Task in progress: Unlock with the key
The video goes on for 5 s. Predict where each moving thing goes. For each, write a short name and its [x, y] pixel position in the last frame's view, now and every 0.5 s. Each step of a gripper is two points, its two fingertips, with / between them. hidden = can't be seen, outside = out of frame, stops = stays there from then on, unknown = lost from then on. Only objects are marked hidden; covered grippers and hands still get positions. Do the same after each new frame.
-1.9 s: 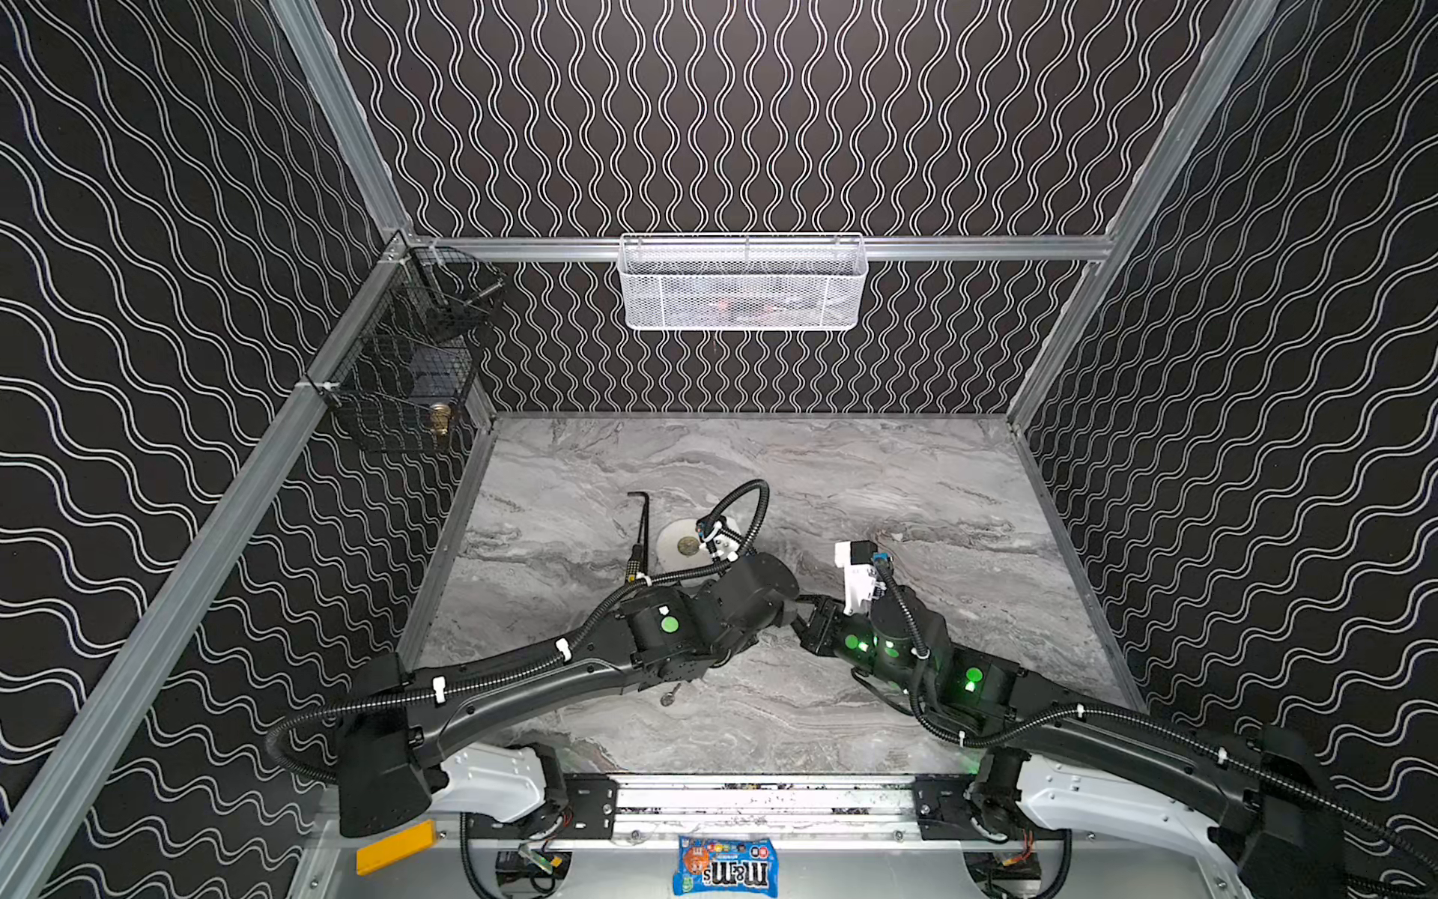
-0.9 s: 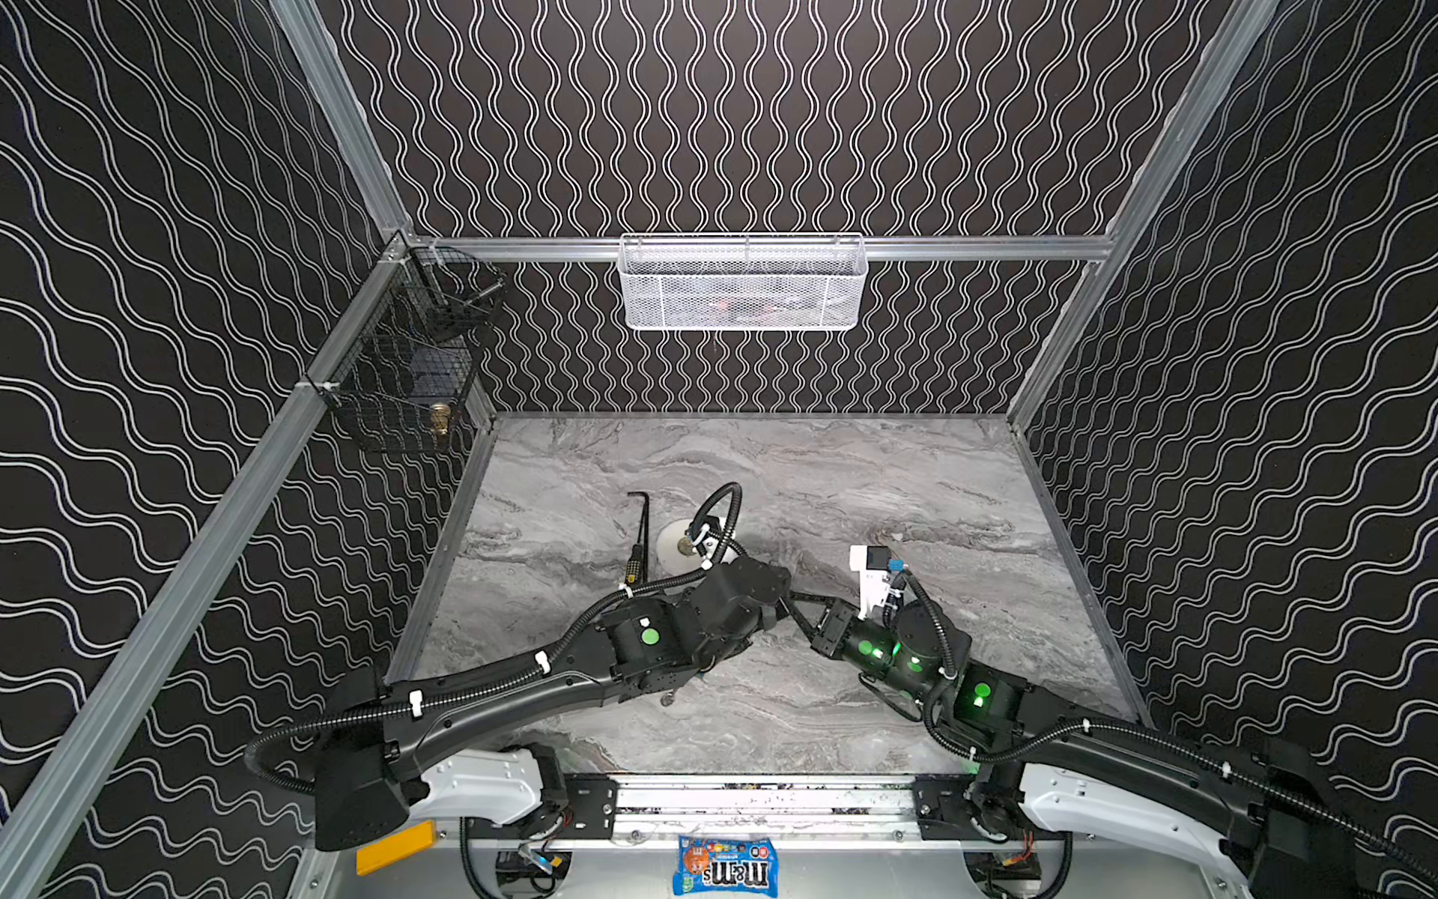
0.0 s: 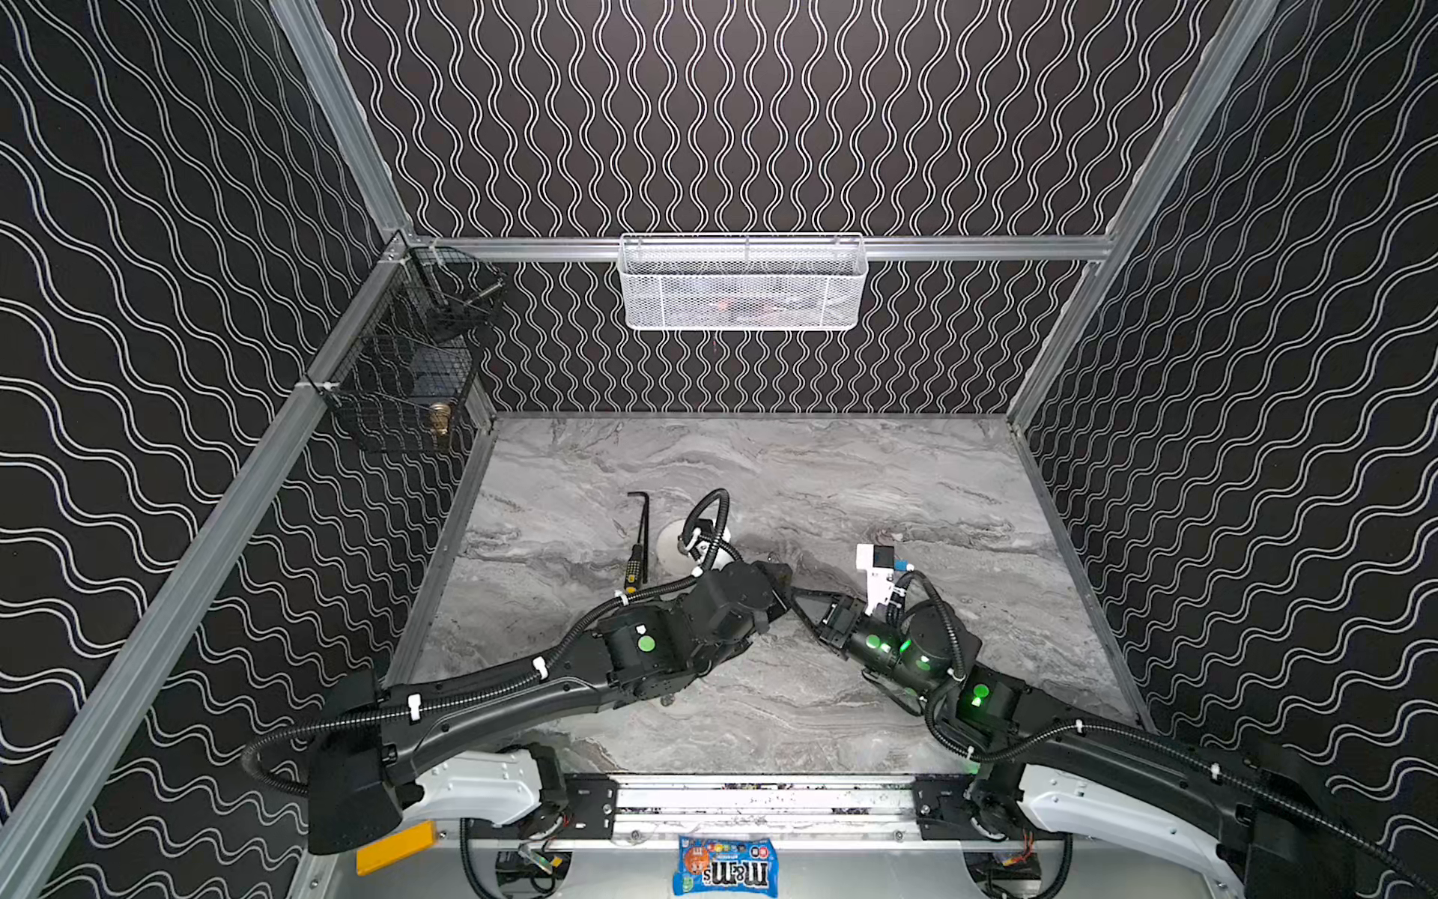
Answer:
left gripper: [784, 591]/[775, 602] [776, 590]/[771, 601] [760, 588]/[753, 592] [750, 595]/[740, 590] [754, 604]/[742, 595] [755, 602]/[744, 593] [755, 602]/[744, 593] [759, 602]/[748, 593] [770, 600]/[759, 591] [785, 607]/[773, 597] [802, 622]/[789, 610]
right gripper: [786, 587]/[786, 593] [786, 591]/[786, 598] [782, 592]/[782, 599] [766, 586]/[767, 594] [752, 578]/[755, 588] [750, 573]/[757, 590] [755, 567]/[762, 586] [763, 572]/[769, 588] [794, 576]/[801, 590] [822, 584]/[829, 597] [837, 598]/[843, 612]

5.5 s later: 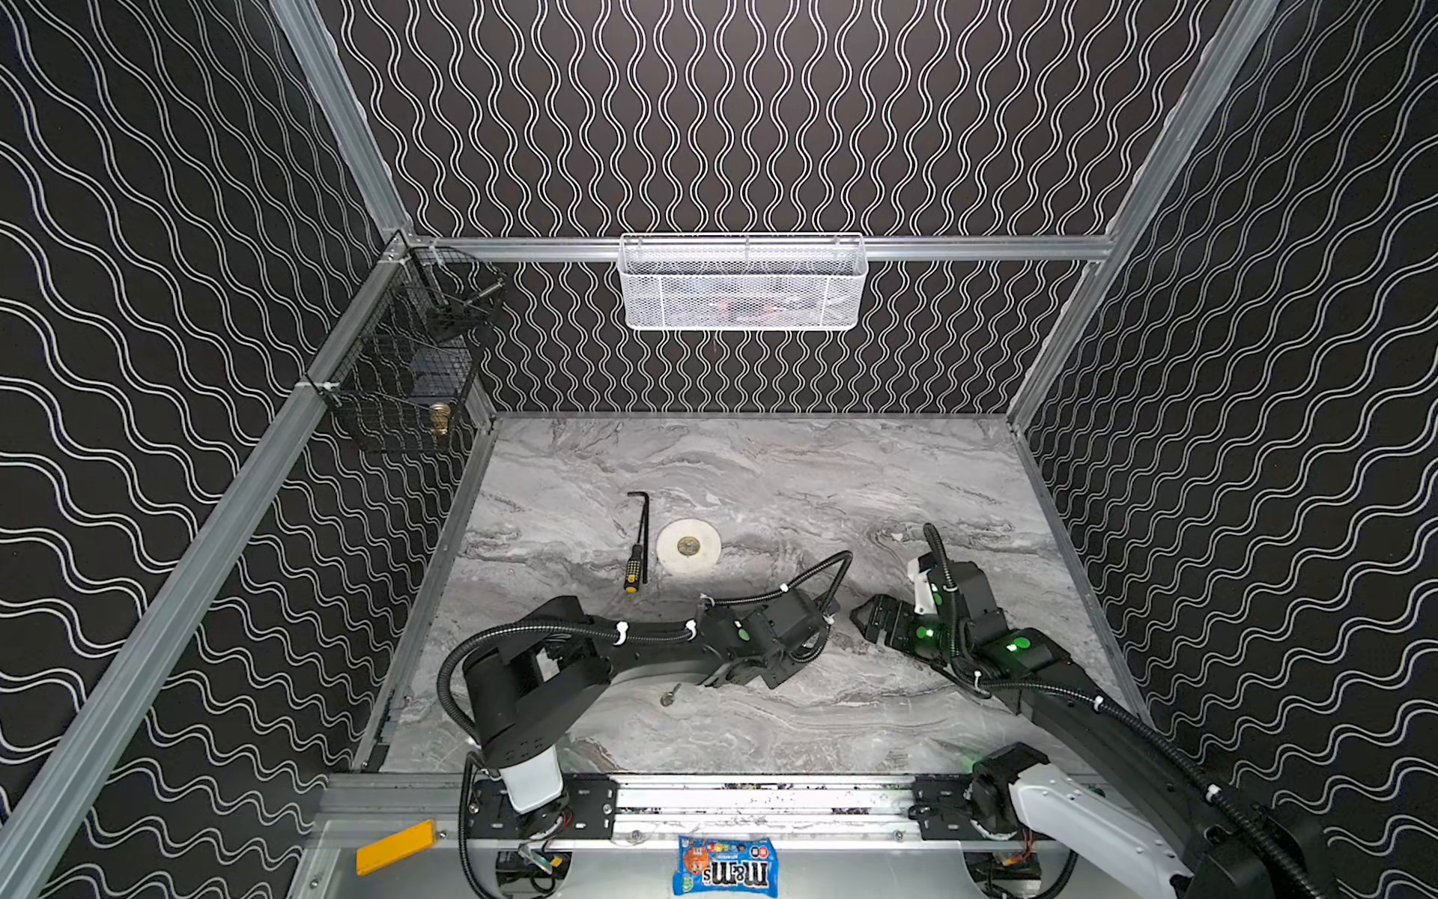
left gripper: [818, 636]/[804, 623] [810, 636]/[796, 622] [806, 637]/[792, 620] [804, 639]/[791, 617] [807, 644]/[792, 617] [811, 648]/[791, 619] [755, 632]/[744, 609] [697, 649]/[692, 623] [651, 657]/[643, 628] [613, 663]/[604, 632] [611, 668]/[602, 636]
right gripper: [852, 611]/[856, 625] [852, 611]/[857, 625] [855, 611]/[859, 624] [855, 609]/[860, 623] [854, 607]/[859, 620] [853, 599]/[860, 613] [818, 621]/[824, 635] [760, 673]/[766, 691] [695, 702]/[703, 725] [661, 699]/[671, 727] [659, 691]/[670, 720]

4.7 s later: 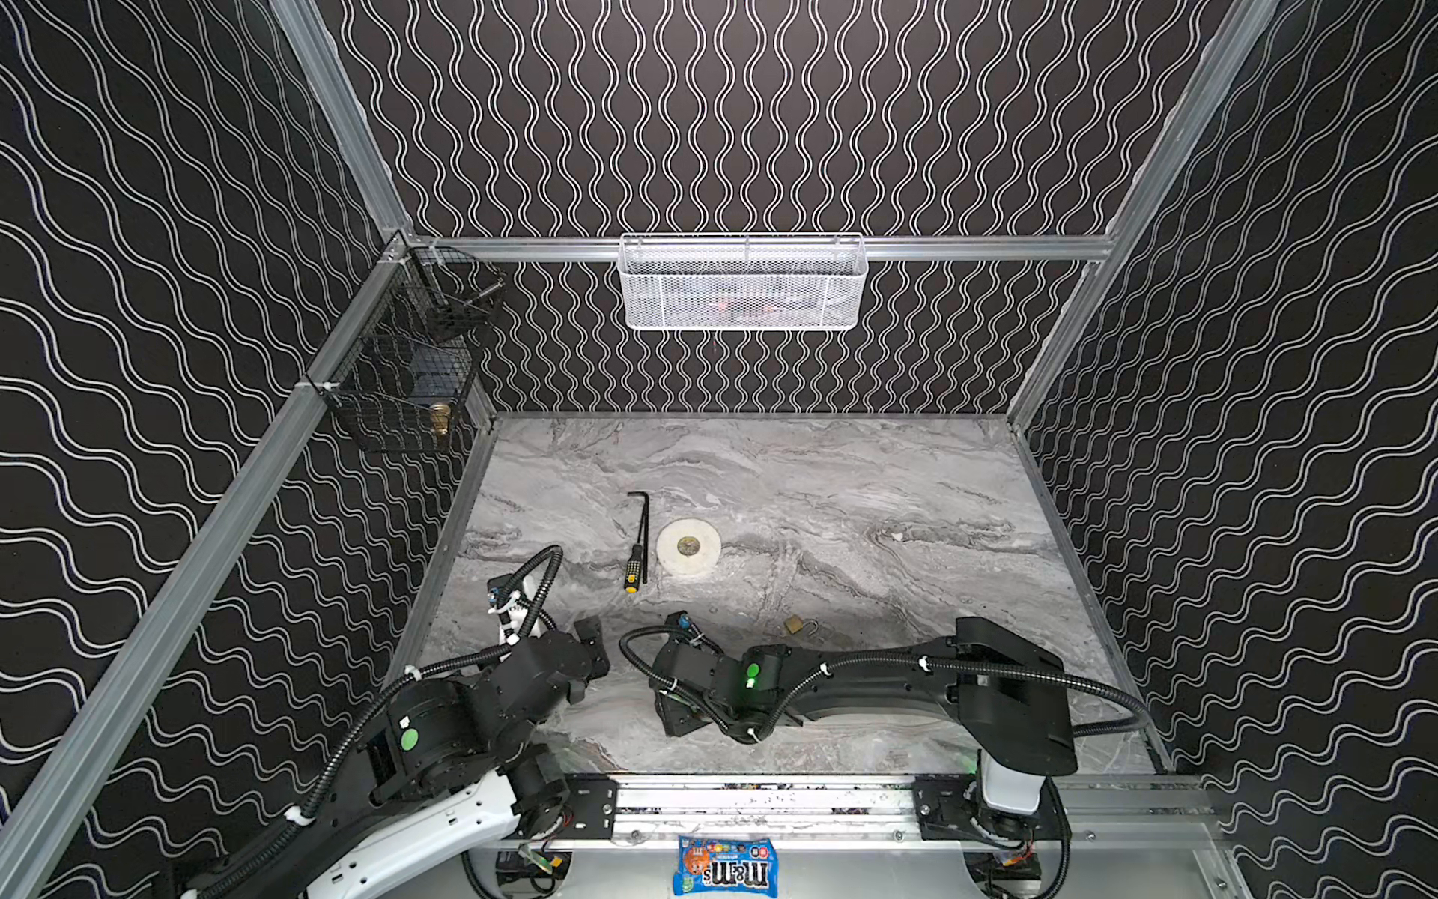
left gripper: [602, 668]/[593, 636] [616, 668]/[607, 636] [622, 663]/[613, 633] [625, 659]/[616, 630] [629, 646]/[620, 617] [633, 630]/[622, 601] [648, 610]/[637, 574] [697, 588]/[687, 552] [709, 581]/[711, 540] [720, 573]/[736, 528] [716, 563]/[731, 516]
right gripper: [656, 697]/[667, 726] [661, 688]/[672, 717] [659, 688]/[670, 713] [660, 692]/[668, 704] [661, 692]/[667, 701] [679, 678]/[684, 687] [701, 629]/[704, 638] [736, 590]/[739, 599] [729, 576]/[731, 584] [722, 562]/[724, 569] [716, 558]/[717, 564]

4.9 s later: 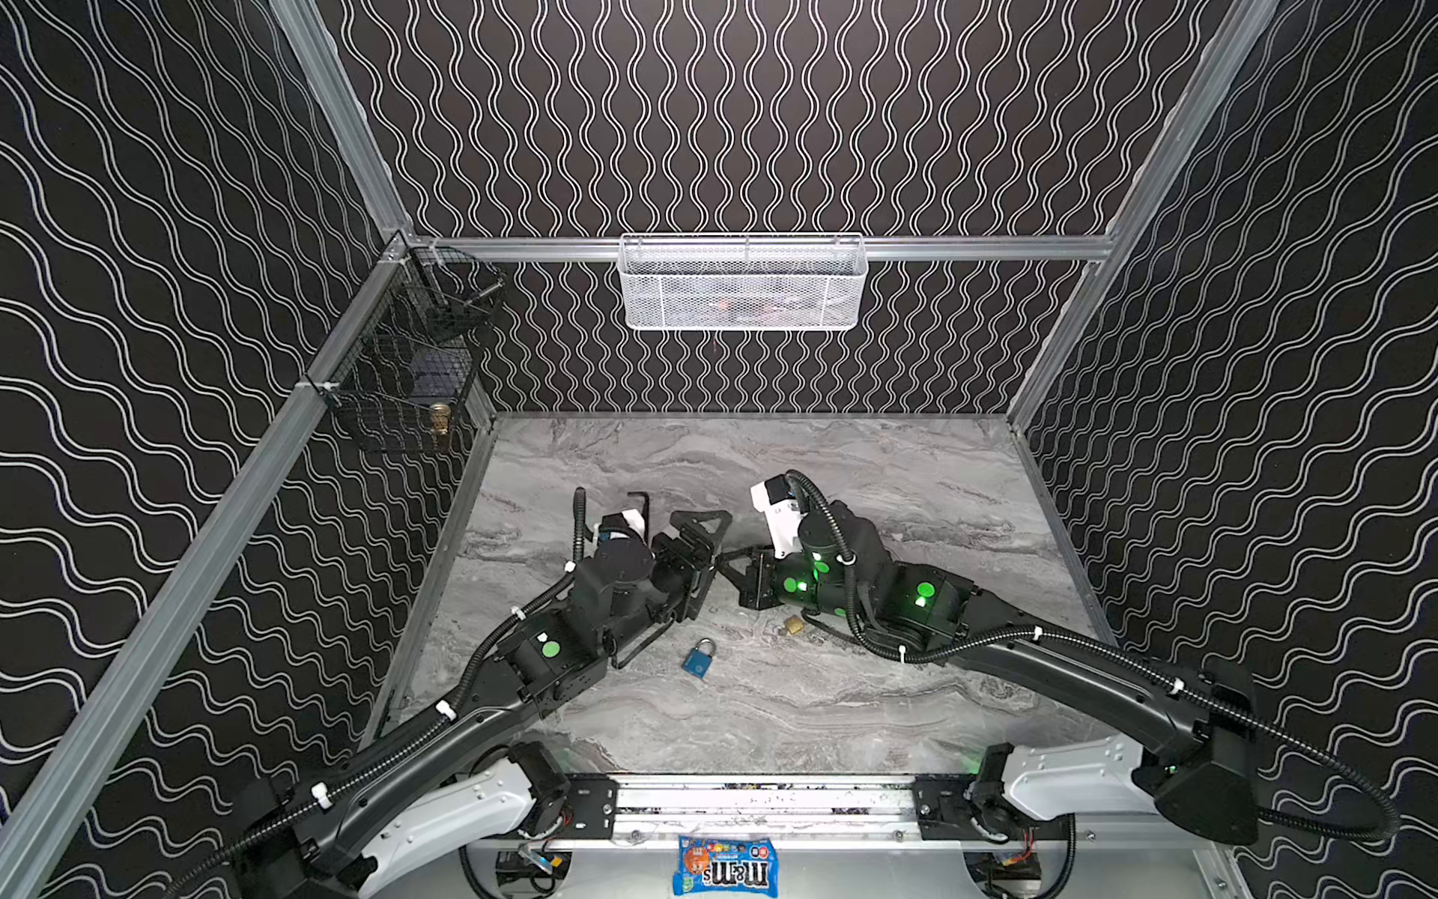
small silver key: hidden hidden hidden hidden [712, 551] [725, 547] [739, 543] [744, 541] [747, 540] [751, 539] [767, 583]
left gripper: [717, 564]/[733, 515] [714, 554]/[723, 523] [712, 549]/[719, 533] [712, 550]/[717, 539] [708, 547]/[713, 531] [721, 539]/[725, 519] [736, 532]/[742, 513] [741, 529]/[749, 511] [745, 527]/[754, 509] [736, 510]/[720, 499] [713, 578]/[700, 556]
right gripper: [715, 557]/[717, 564] [722, 560]/[722, 567] [723, 562]/[726, 571] [723, 562]/[726, 572] [727, 553]/[730, 564] [734, 545]/[736, 554] [737, 544]/[739, 552] [738, 545]/[741, 553] [741, 546]/[743, 553] [747, 552]/[748, 559] [767, 600]/[768, 606]

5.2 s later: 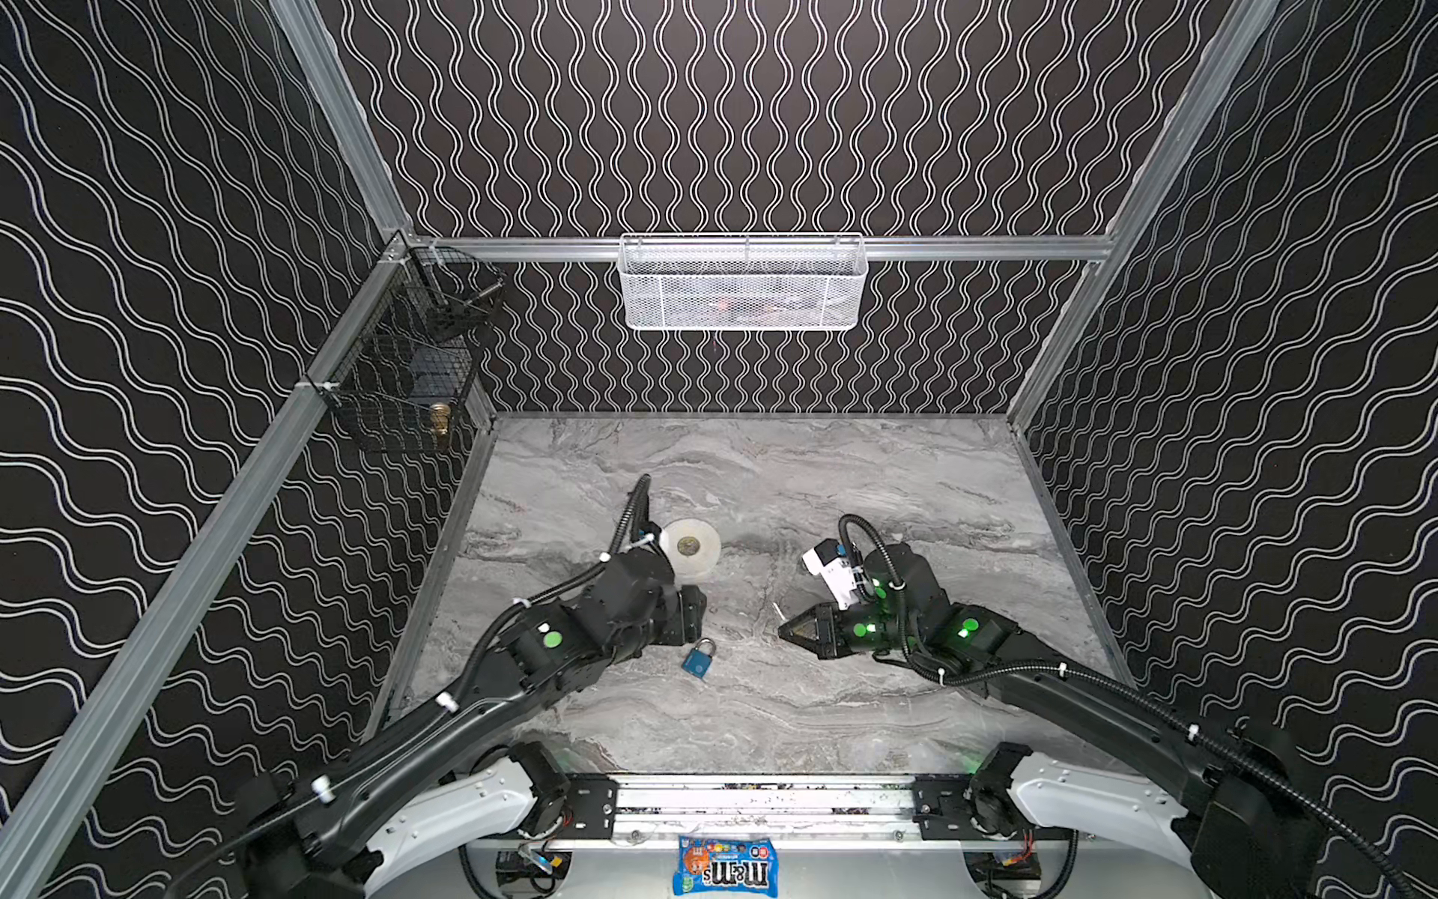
small silver key: [777, 611] [784, 632] [786, 627] [786, 628] [786, 629] [788, 629] [784, 629] [784, 638] [770, 642] [736, 634] [725, 628]
left gripper: [701, 629]/[699, 598] [721, 656]/[719, 623] [720, 671]/[713, 639] [719, 678]/[707, 645] [704, 677]/[699, 645] [703, 672]/[699, 649] [705, 670]/[701, 650] [717, 646]/[712, 630] [724, 626]/[718, 614] [724, 618]/[717, 607] [729, 613]/[722, 602]
right gripper: [777, 629]/[780, 636] [782, 647]/[784, 654] [783, 643]/[785, 650] [784, 643]/[786, 650] [784, 645]/[786, 652] [784, 645]/[786, 652] [780, 645]/[782, 652] [781, 654]/[783, 661] [767, 658]/[769, 665] [731, 649]/[733, 656] [718, 641]/[721, 647]

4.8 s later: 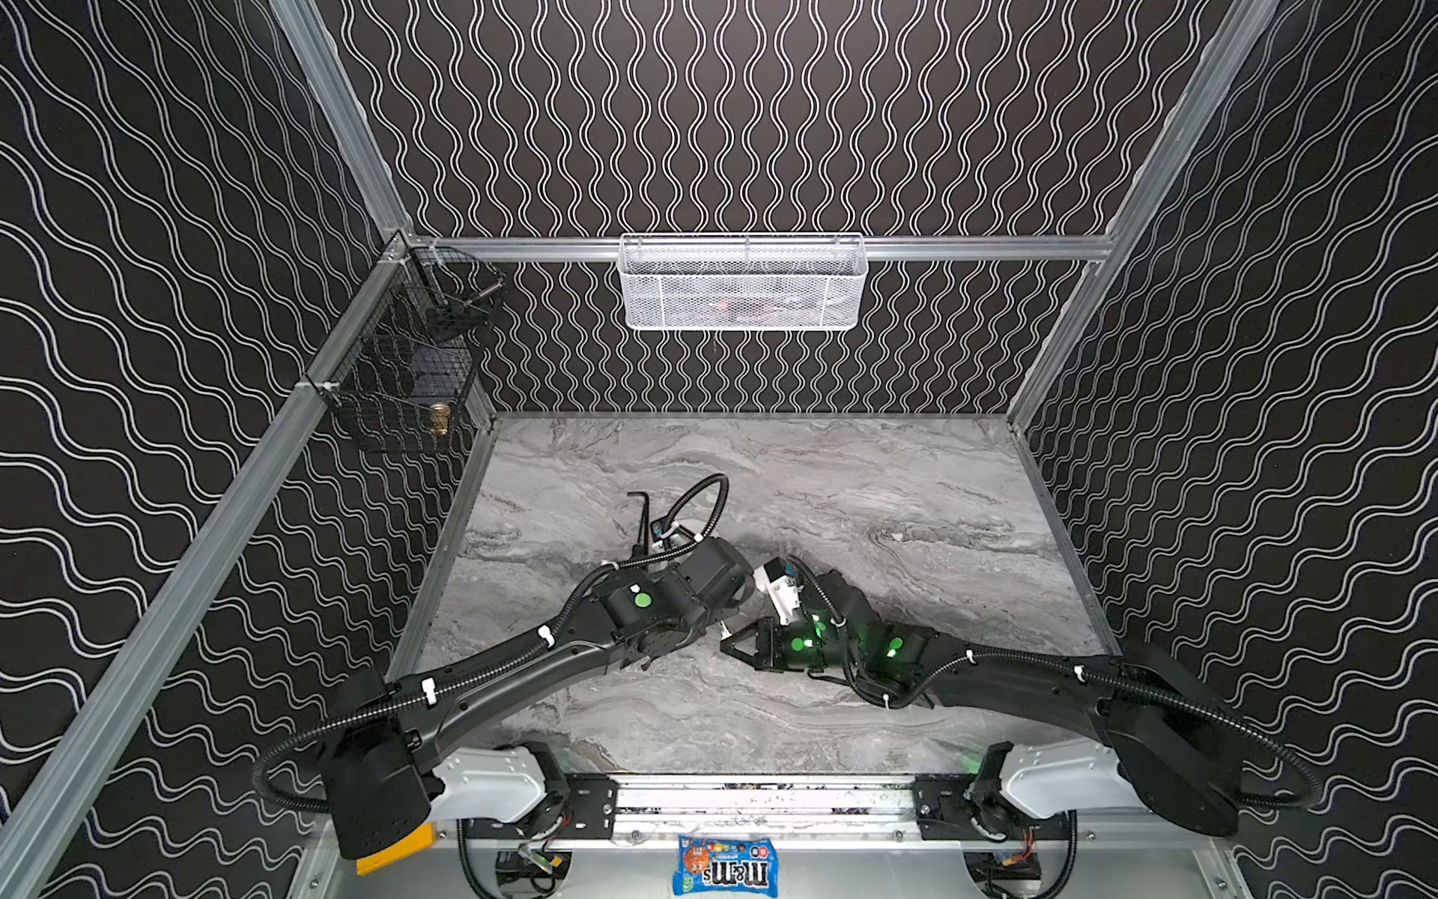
right gripper: [719, 643]/[721, 650] [717, 636]/[720, 643] [718, 633]/[720, 639] [723, 629]/[725, 636] [728, 624]/[730, 631] [728, 624]/[730, 630] [725, 620]/[728, 627] [726, 610]/[728, 617] stops

